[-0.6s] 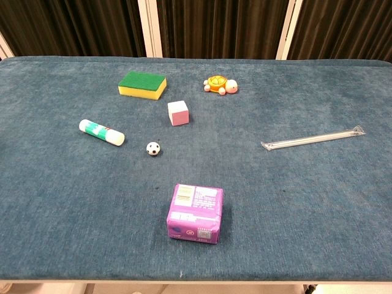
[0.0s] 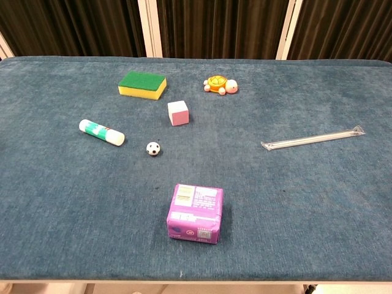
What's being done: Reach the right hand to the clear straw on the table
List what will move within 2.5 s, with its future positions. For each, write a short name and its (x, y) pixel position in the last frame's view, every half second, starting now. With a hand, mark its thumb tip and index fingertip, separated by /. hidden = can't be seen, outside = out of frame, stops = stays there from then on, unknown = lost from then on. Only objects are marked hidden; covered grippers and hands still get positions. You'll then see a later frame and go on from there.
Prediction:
clear wrapped straw: (314, 139) (314, 139) (314, 139) (314, 139) (314, 139) (306, 110)
right robot hand: outside (391, 124)/(376, 93) (348, 143)/(323, 113) (333, 148)/(321, 129) (323, 145)/(317, 134) (310, 112)/(308, 107)

